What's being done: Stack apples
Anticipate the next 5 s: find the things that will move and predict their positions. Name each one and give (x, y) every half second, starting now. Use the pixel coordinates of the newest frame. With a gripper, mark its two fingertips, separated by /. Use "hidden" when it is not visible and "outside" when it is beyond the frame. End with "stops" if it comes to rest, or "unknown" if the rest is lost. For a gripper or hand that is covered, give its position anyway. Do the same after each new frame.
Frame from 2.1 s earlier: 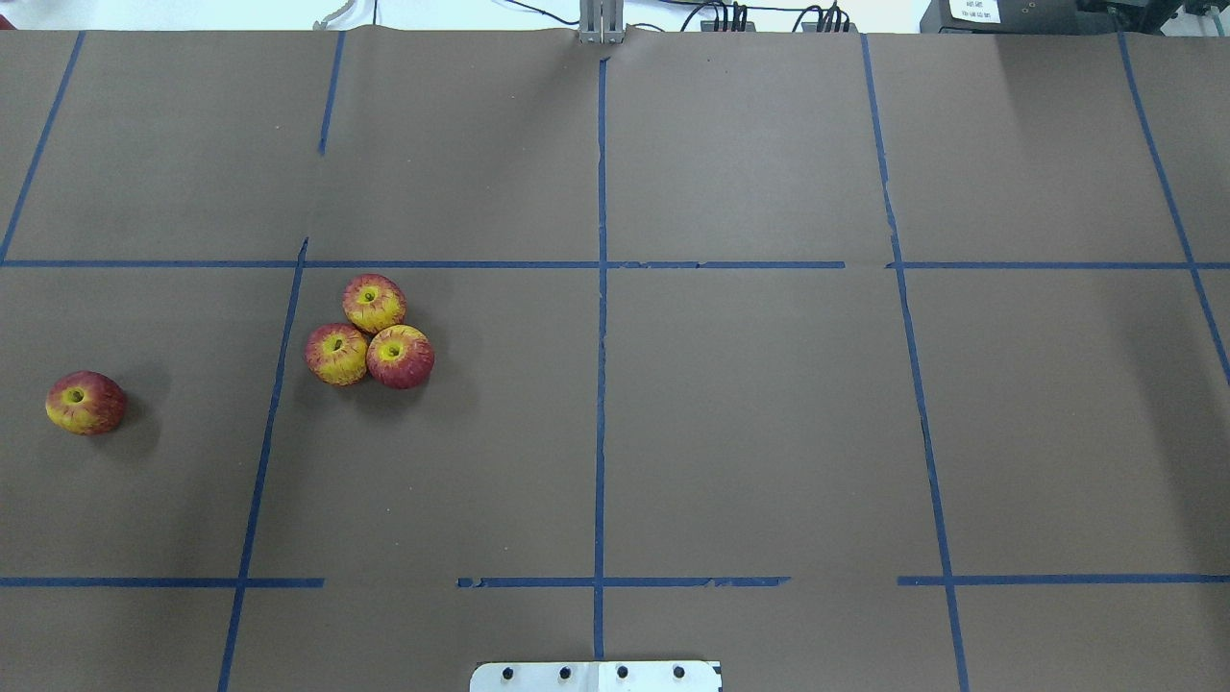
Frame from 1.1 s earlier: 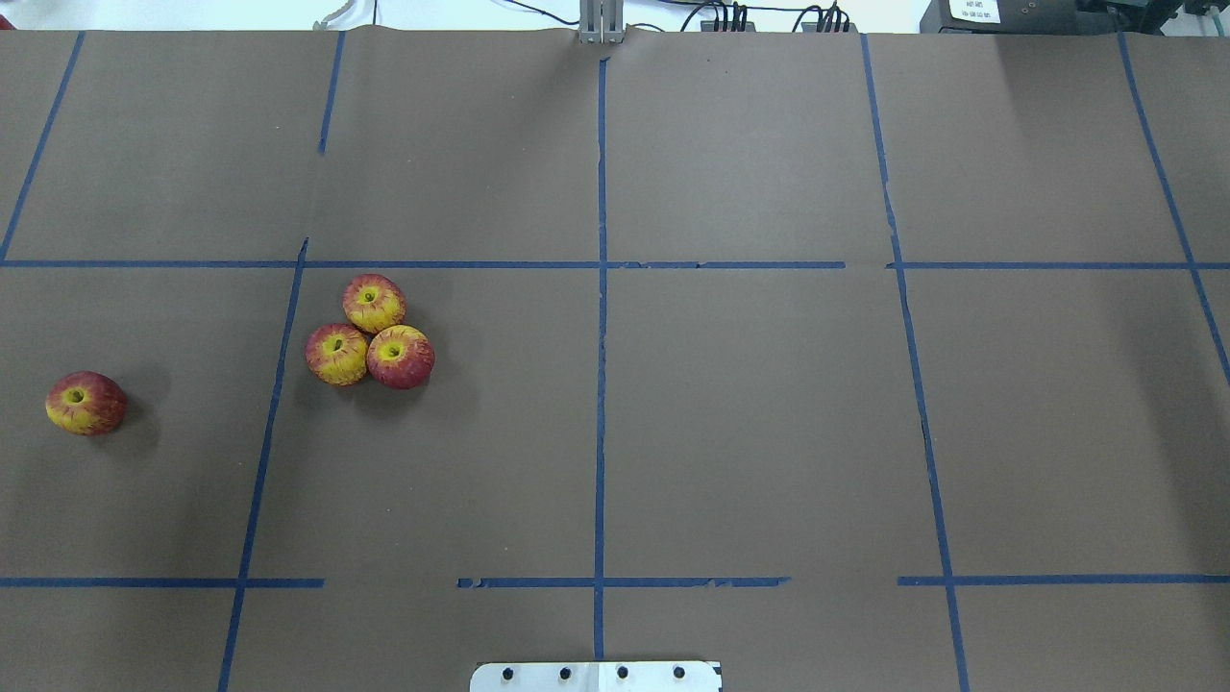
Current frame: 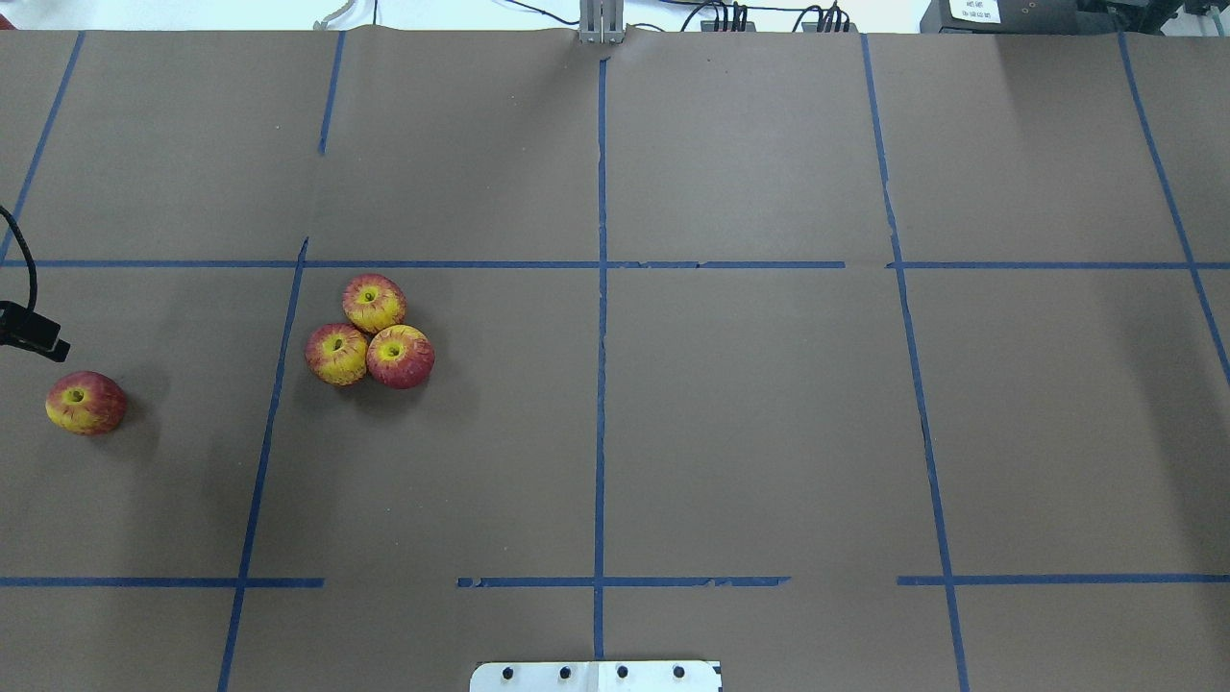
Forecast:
red-yellow apple: (86, 404) (86, 404) (86, 404) (86, 404) (90, 404) (134, 381) (223, 347) (314, 318) (340, 322) stops
robot's left gripper: outside/(59, 351) outside/(73, 370) (34, 398)/(107, 403) (44, 404)/(117, 409) (60, 406)/(129, 412) (105, 389)/(160, 395) (219, 319)/(278, 322) (294, 325)/(352, 325) (323, 328)/(379, 329) stops

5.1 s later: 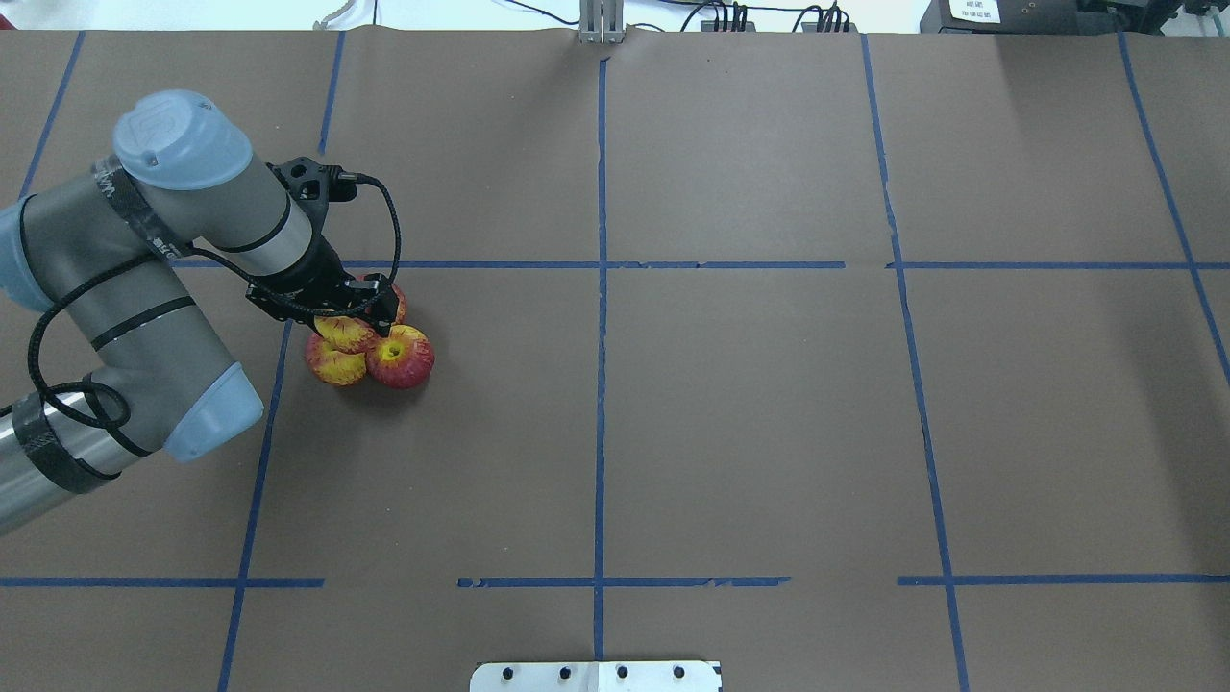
robot's left gripper: (327, 328)/(382, 330) (329, 332)/(384, 334) (323, 330)/(389, 332) (311, 328)/(385, 330) (257, 310)/(342, 308) (127, 260)/(212, 274) outside outside outside outside outside

